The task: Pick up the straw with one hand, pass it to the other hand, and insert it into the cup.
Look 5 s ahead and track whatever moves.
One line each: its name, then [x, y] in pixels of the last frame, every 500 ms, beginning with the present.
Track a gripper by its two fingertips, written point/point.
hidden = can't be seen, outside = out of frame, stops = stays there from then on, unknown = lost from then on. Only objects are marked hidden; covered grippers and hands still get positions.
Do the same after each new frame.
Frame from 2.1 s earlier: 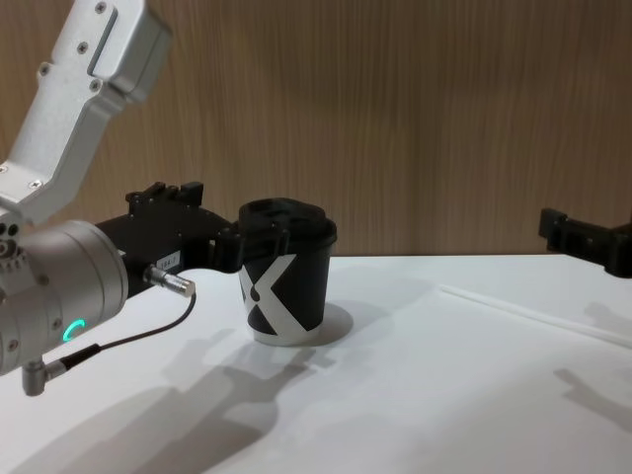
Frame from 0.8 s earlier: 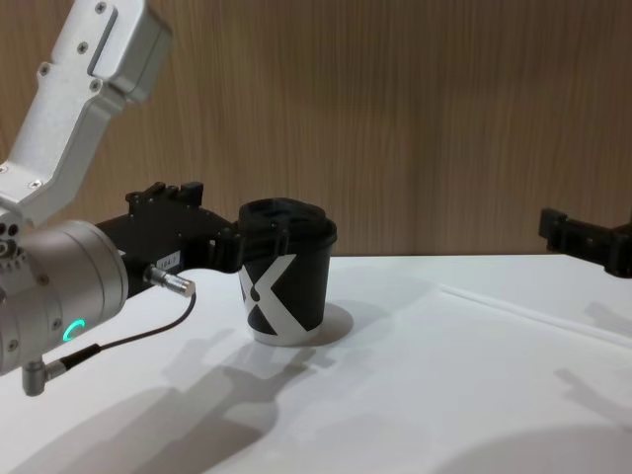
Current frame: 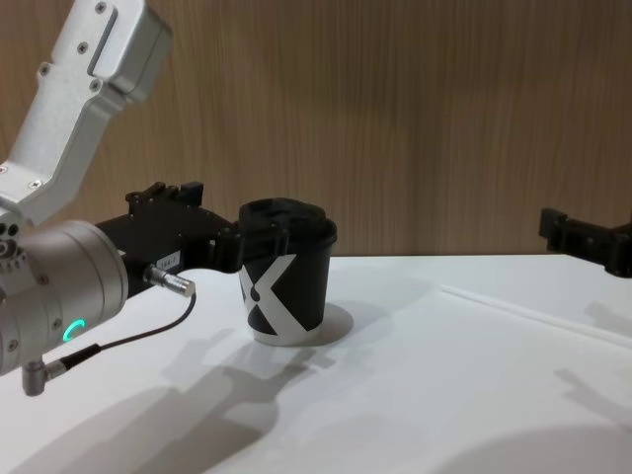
right gripper: [546, 223]/[630, 202] [573, 204]/[630, 183] [581, 230]/[630, 200] [583, 272]/[630, 237] [592, 306]/[630, 265] [601, 326]/[630, 282] [603, 335]/[630, 290] [602, 340]/[630, 294] [601, 342]/[630, 304] [602, 344]/[627, 319] [605, 343]/[623, 324]

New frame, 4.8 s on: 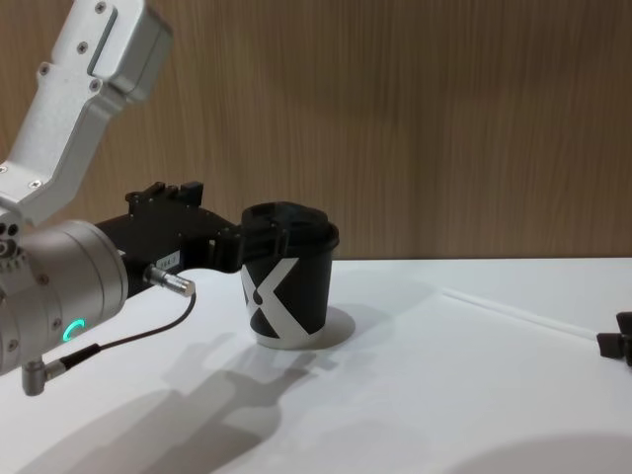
white straw: [542, 321] [543, 319] [543, 315] [552, 302] [548, 254] [542, 141] [551, 39] [579, 15] hidden hidden hidden
left gripper: [283, 237]/[196, 194] [283, 237]/[196, 194] [283, 237]/[196, 194] [283, 237]/[196, 194] [283, 237]/[196, 194] [283, 237]/[196, 194] [283, 237]/[196, 194] [283, 237]/[196, 194] [283, 237]/[196, 194] [282, 235]/[195, 192] [281, 215]/[193, 176]
right gripper: [603, 345]/[623, 324] [607, 342]/[623, 325] [618, 334]/[629, 323] [627, 323]/[630, 318] [620, 277]/[626, 273] [612, 174]/[618, 170] [600, 71]/[606, 67] [559, 0]/[566, 0] outside outside outside

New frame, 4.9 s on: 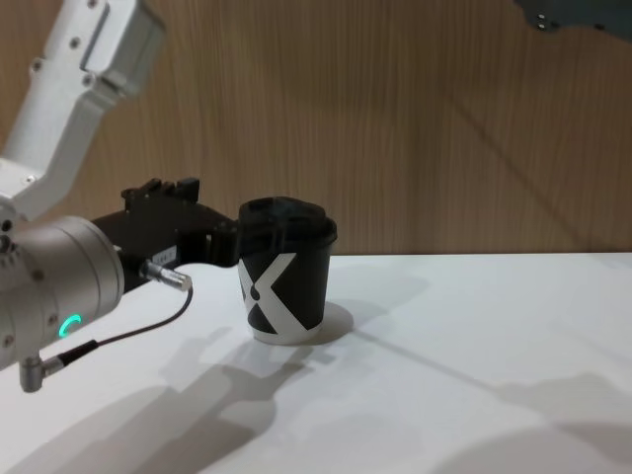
left gripper: [280, 232]/[193, 190] [284, 147]/[194, 122] [296, 65]/[207, 55] [298, 22]/[214, 18] [299, 0]/[219, 0] [316, 0]/[241, 0] [330, 0]/[263, 0] [344, 0]/[277, 0] [359, 0]/[292, 0] [367, 0]/[302, 0] [368, 0]/[311, 0]

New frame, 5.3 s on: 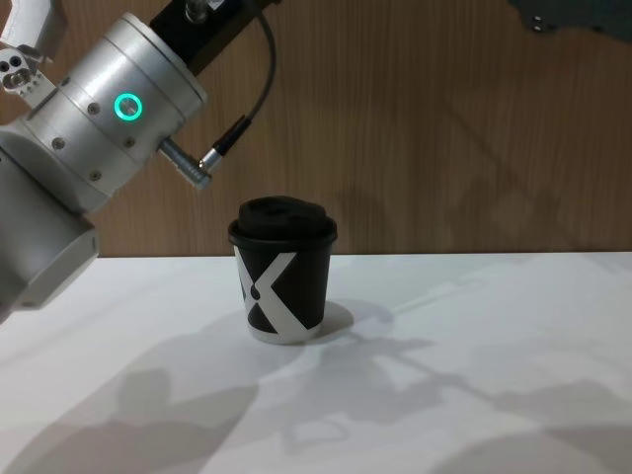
white straw: hidden hidden hidden hidden hidden [369, 14] [334, 41] [311, 68] [305, 91] [296, 97] [297, 104]
left gripper: [365, 0]/[317, 0] [347, 0]/[339, 0] [351, 0]/[344, 0] [349, 0]/[342, 0] [334, 0]/[327, 0] [320, 0]/[312, 0] [319, 1]/[310, 0] [318, 17]/[307, 16] [313, 52]/[302, 50] [304, 62]/[293, 60] [304, 70]/[293, 68]

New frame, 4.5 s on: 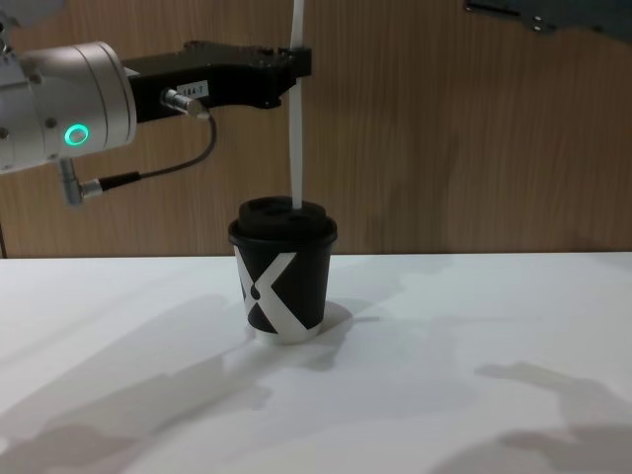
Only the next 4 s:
white straw: [296, 97] [297, 104] [297, 111] [297, 118] [309, 172] [308, 199] stops
left gripper: [304, 62]/[293, 60] [304, 70]/[293, 68] [304, 78]/[293, 76] [309, 109]/[287, 105] [328, 116]/[282, 107] [331, 70]/[260, 67] [335, 70]/[263, 69] [339, 71]/[266, 72] [342, 71]/[268, 73]

